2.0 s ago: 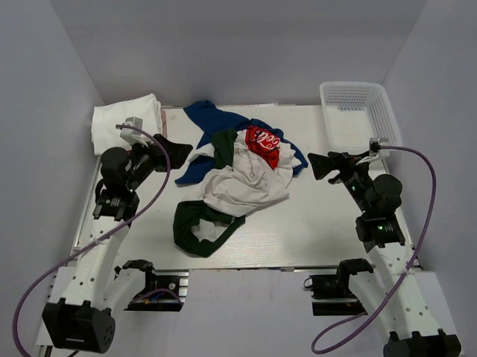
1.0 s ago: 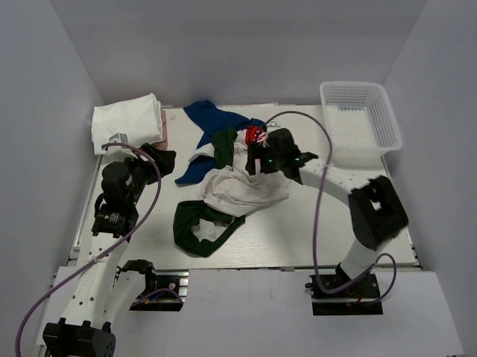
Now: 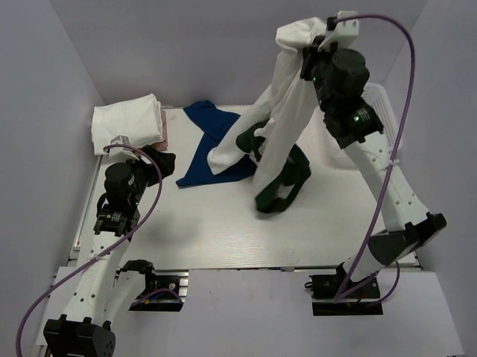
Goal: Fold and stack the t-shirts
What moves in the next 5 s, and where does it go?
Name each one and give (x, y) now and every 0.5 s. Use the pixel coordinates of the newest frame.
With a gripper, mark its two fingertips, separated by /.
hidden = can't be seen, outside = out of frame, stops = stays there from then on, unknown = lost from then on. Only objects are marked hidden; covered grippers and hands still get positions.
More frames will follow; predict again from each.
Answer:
white t-shirt with green sleeves: (282, 138) (306, 117) (297, 137) (281, 166) (278, 161) (279, 158) (281, 153) (297, 129) (332, 90) (376, 69) (370, 83)
white t-shirt with red print: (270, 108) (290, 100) (273, 119) (251, 144) (250, 146) (250, 146) (250, 146) (251, 146) (255, 146) stops
robot's left gripper: (154, 163)/(173, 154) (154, 166)/(173, 156) (156, 167)/(175, 157) (158, 168)/(177, 158) (167, 174)/(185, 164) (165, 174)/(183, 164) (167, 174)/(184, 164) (167, 174)/(185, 165) (166, 170)/(183, 161) (162, 168)/(181, 158) (163, 168)/(182, 157)
robot's right gripper: (307, 48)/(308, 48) (347, 3)/(348, 3) (280, 66)/(282, 65) (276, 161)/(296, 159) (277, 184)/(298, 188) (275, 178)/(278, 179) (287, 145)/(287, 145) (303, 78)/(303, 78) (358, 1)/(358, 1) outside (410, 5)/(410, 5)

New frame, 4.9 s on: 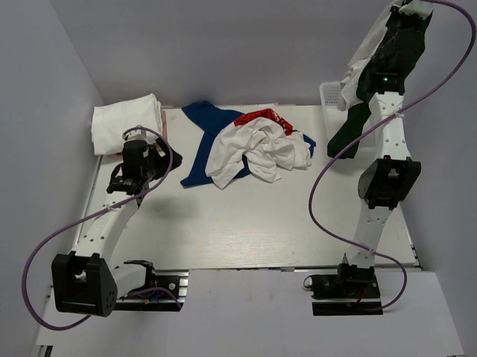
white t-shirt with green sleeves: (374, 74) (358, 110) (355, 118) (356, 118) (356, 118) (356, 118) (356, 118) (356, 119) (356, 120) hidden hidden
white t-shirt with red print: (256, 147) (256, 147) (256, 147) (256, 147) (268, 124) (290, 84) (327, 60) (353, 95) (364, 120) stops
robot's left gripper: (162, 167)/(181, 156) (166, 172)/(184, 161) (165, 168)/(184, 157) (166, 168)/(185, 158) (171, 177)/(189, 167) (173, 175)/(191, 166) (170, 168)/(188, 158) (173, 167)/(191, 156) (173, 175)/(191, 163) (170, 181)/(188, 170) (178, 185)/(194, 176)
robot's right gripper: outside (362, 94)/(362, 94) (340, 81)/(363, 85) (265, 91)/(285, 84) (263, 127)/(263, 127) (296, 59)/(296, 59) (378, 4)/(378, 4) (388, 95)/(388, 95) (352, 115)/(372, 123) (342, 92)/(368, 96) (278, 124)/(297, 117)

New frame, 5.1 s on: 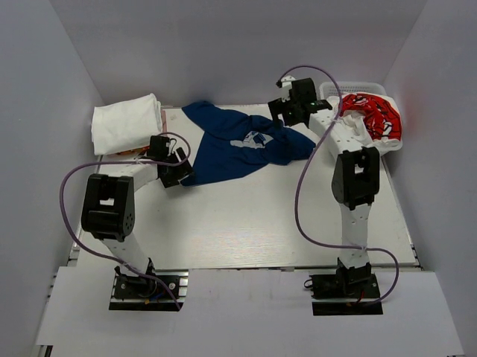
navy blue Mickey t-shirt: (238, 144) (238, 144) (240, 143) (246, 141) (251, 127) (250, 150) (239, 181) (235, 190) stops
robot's left gripper: (180, 183)/(195, 174) (198, 177)/(198, 177) (195, 180)/(195, 180) (182, 166)/(182, 166) (117, 127)/(117, 127) (92, 120)/(92, 120) (154, 162)/(164, 156) (161, 161)/(180, 149) (176, 238)/(196, 225) (178, 261)/(193, 251) (191, 254)/(191, 254)
robot's right gripper: (275, 125)/(293, 118) (259, 133)/(275, 123) (261, 116)/(263, 115) (282, 110)/(282, 110) (377, 67)/(377, 67) (395, 70)/(395, 70) (303, 146)/(325, 148) (299, 156)/(321, 162) (304, 172)/(325, 181) (305, 174)/(325, 184) (305, 178)/(325, 188)

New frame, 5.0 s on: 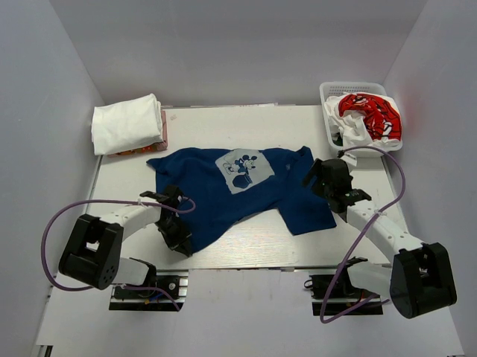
navy blue Mickey t-shirt: (236, 190) (238, 187) (238, 185) (243, 162) (267, 144) (268, 170) (253, 199) (249, 209) stops
robot's left gripper: (190, 253)/(190, 253) (186, 225)/(186, 225) (183, 216)/(183, 216) (163, 145)/(163, 145) (105, 104)/(105, 104) (67, 118)/(67, 118) (156, 116)/(156, 116) (157, 160)/(174, 148) (170, 163)/(189, 152) (174, 178)/(194, 169) (172, 182)/(191, 173)
robot's right gripper: (305, 179)/(325, 190) (313, 208)/(334, 219) (321, 211)/(321, 211) (335, 128)/(335, 128) (452, 37)/(452, 37) outside (349, 82)/(349, 82) (290, 129)/(312, 131) (283, 152)/(303, 155) (275, 160)/(294, 165) (262, 132)/(277, 141)

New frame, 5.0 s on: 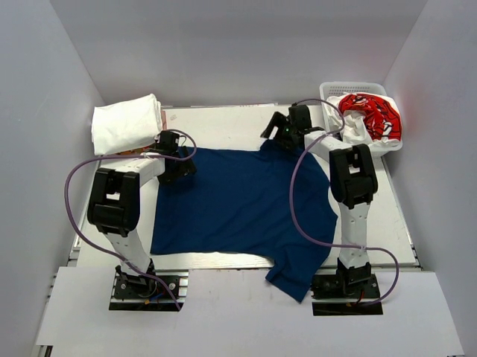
navy blue Mickey t-shirt: (249, 206) (249, 203) (249, 203) (250, 199) (254, 175) (255, 168) stops
robot's left gripper: (172, 182)/(192, 173) (169, 182)/(189, 174) (166, 174)/(187, 167) (174, 168)/(194, 162) (181, 143)/(200, 136) (174, 159)/(194, 150) (158, 217)/(177, 202) (163, 219)/(171, 211) (168, 213)/(168, 213) stops
robot's right gripper: (262, 135)/(278, 144) (266, 111)/(283, 120) (292, 176)/(313, 182) (289, 170)/(309, 174) (286, 137)/(306, 140) (288, 138)/(311, 142) (289, 170)/(311, 176) (296, 193)/(319, 199) (291, 213)/(315, 216) (287, 239)/(308, 240) (300, 233)/(300, 233)

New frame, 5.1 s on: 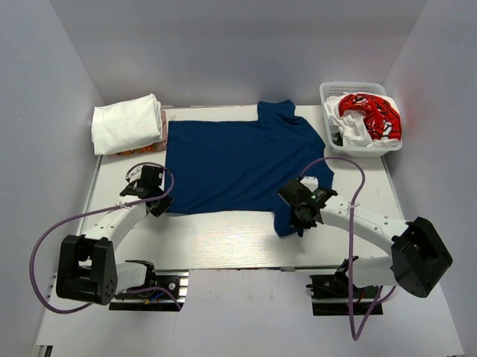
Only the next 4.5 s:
navy blue Mickey t-shirt: (253, 166) (250, 159) (250, 152) (250, 150) (250, 150) (250, 150) (250, 150) (250, 152) (250, 167) (249, 187)
robot's left gripper: (167, 207)/(167, 207) (167, 184)/(167, 184) (165, 165)/(165, 165) (159, 162)/(173, 147) (161, 159)/(178, 145) (171, 169)/(187, 156) (172, 169)/(188, 157) (183, 168)/(198, 157) (180, 186)/(196, 174) (167, 205)/(185, 191)
robot's right gripper: (299, 225)/(299, 225) (299, 184)/(299, 184) (301, 155)/(301, 155) (287, 137)/(307, 139) (278, 153)/(299, 156) (271, 150)/(290, 154) (267, 127)/(286, 131) (286, 165)/(305, 170) (295, 191)/(313, 201) (298, 202)/(317, 212)

